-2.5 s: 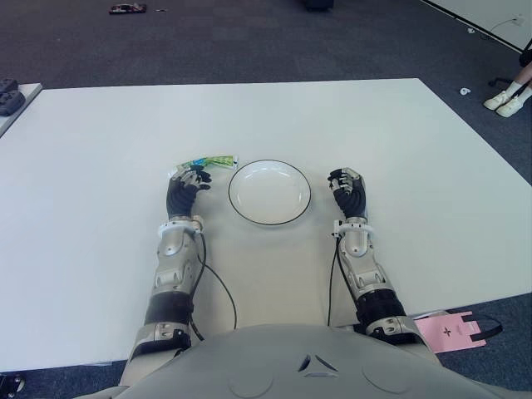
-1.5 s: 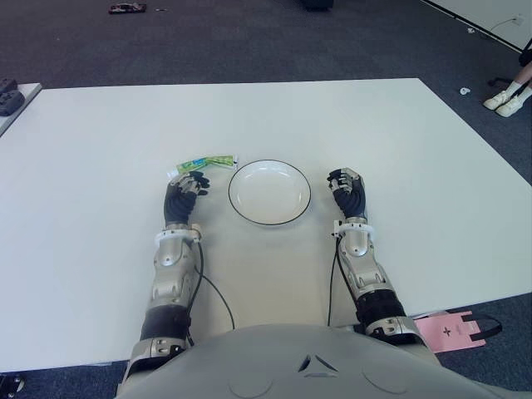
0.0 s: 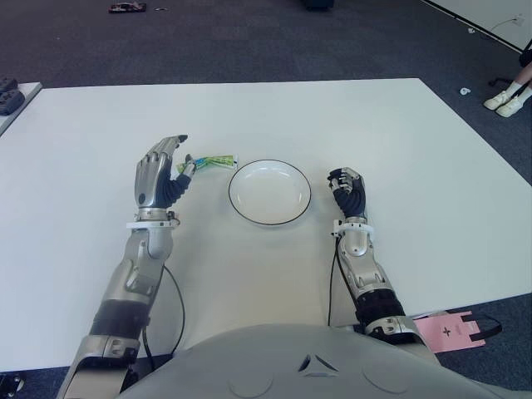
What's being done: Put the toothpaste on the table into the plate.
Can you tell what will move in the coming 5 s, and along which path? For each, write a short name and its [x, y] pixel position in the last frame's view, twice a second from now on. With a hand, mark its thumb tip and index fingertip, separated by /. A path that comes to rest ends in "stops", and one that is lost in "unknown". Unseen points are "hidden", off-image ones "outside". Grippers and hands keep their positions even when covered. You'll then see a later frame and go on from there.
left robot hand: [189, 156]/[186, 136] [195, 149]/[192, 127] [202, 143]/[199, 119] [211, 143]/[209, 122] [212, 149]/[213, 131] [212, 160]/[217, 144] [212, 170]/[219, 156] [209, 173]/[218, 160] [210, 174]/[217, 161] [211, 171]/[219, 157] [210, 164]/[216, 155]

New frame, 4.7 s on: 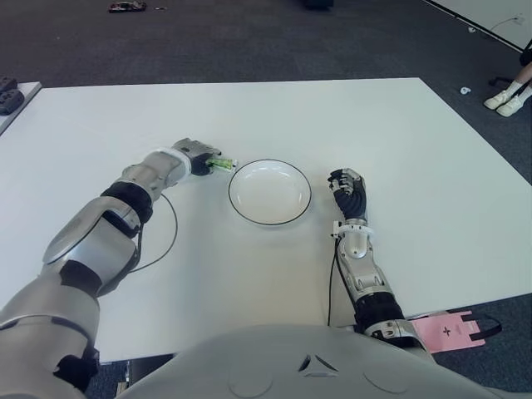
green and white toothpaste tube: [203, 163] [198, 161] [193, 163] [191, 164] [188, 164] [190, 154] [203, 132] [224, 119] [249, 125] [266, 144] [273, 160]
left robot hand: [211, 170]/[219, 155] [208, 163]/[214, 155] [205, 163]/[210, 155] [203, 161]/[207, 155] [200, 160]/[204, 154] [202, 151]/[205, 143] [216, 129]/[218, 120] [235, 122]/[241, 110] [260, 130]/[268, 118] [276, 150]/[286, 139] [282, 167]/[294, 157]

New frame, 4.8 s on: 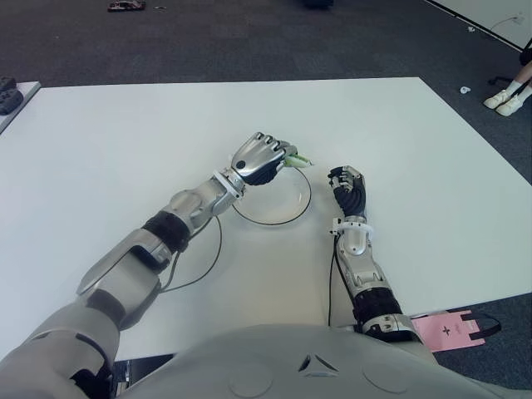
green and white toothpaste tube: [274, 156] [271, 165] [268, 174] [270, 179] [266, 181] stops
left robot hand: [283, 163]/[295, 153] [280, 172]/[292, 162] [277, 180]/[289, 170] [278, 178]/[291, 168] [287, 192]/[300, 154] [291, 193]/[303, 146] [281, 177]/[283, 134] [269, 156]/[258, 120] [255, 151]/[242, 130] [230, 145]/[233, 137] [213, 158]/[221, 154]

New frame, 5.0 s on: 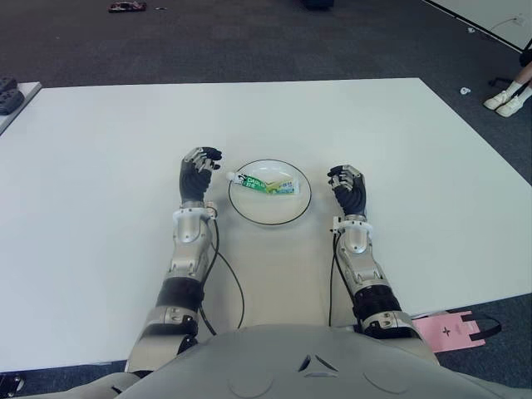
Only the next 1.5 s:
left robot hand: [213, 158]/[221, 154] [210, 166]/[219, 163] [208, 171]/[218, 169] [209, 169]/[218, 167]

